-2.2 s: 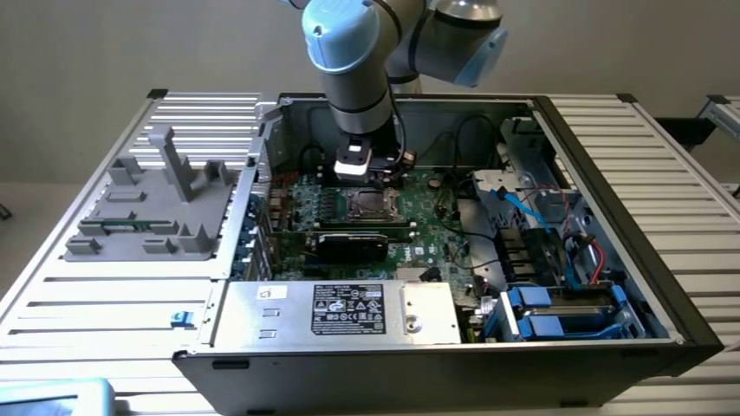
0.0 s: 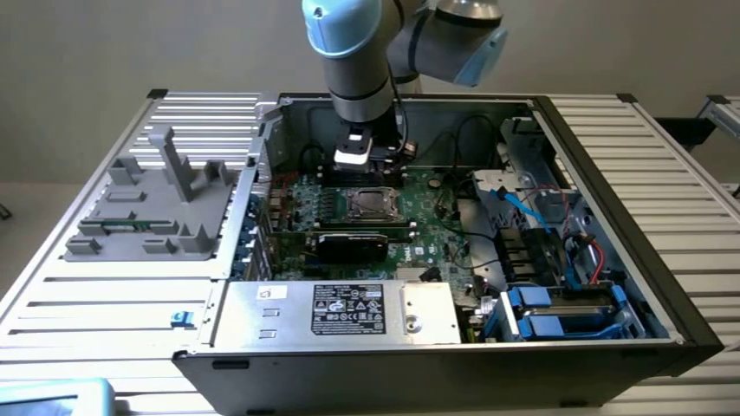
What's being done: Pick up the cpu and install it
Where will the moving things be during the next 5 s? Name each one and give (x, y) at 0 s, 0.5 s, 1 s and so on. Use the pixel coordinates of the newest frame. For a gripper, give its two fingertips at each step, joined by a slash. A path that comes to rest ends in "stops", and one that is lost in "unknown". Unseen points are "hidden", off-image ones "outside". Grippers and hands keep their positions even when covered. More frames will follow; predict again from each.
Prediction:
gripper: (381, 179)/(382, 179) (381, 173)/(382, 173) (379, 169)/(380, 169) (373, 170)/(373, 170) (366, 170)/(366, 170) (365, 168)/(365, 168) (364, 163)/(364, 163) (363, 160)/(363, 160) (362, 158)/(363, 158) stops

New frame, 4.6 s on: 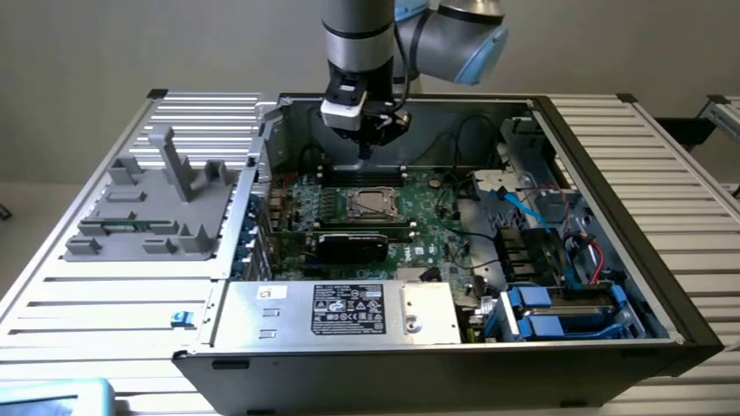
gripper: (365, 156)/(366, 156) (368, 155)/(368, 156) (368, 155)/(368, 156) (368, 155)/(368, 156) (368, 155)/(368, 156) (364, 156)/(365, 156) (362, 156)/(363, 157) (362, 159)/(363, 159) (363, 165)/(363, 165) (364, 171)/(364, 171) (363, 176)/(363, 176)

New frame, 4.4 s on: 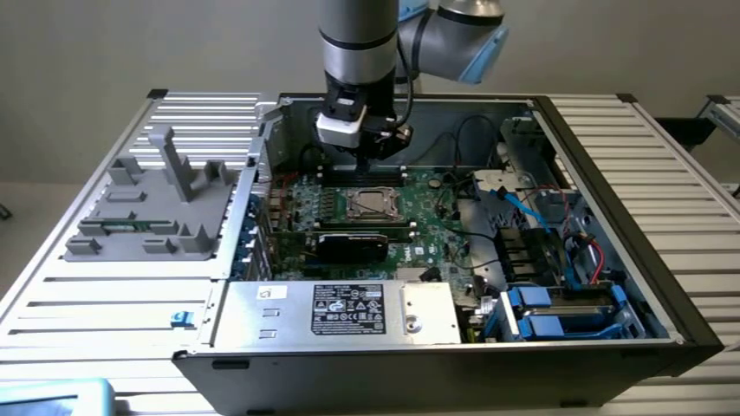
gripper: (364, 169)/(364, 169) (363, 175)/(364, 175) (360, 179)/(360, 179) (357, 183)/(357, 183) (355, 185)/(356, 185) (354, 191)/(355, 191) (351, 194)/(351, 194) stops

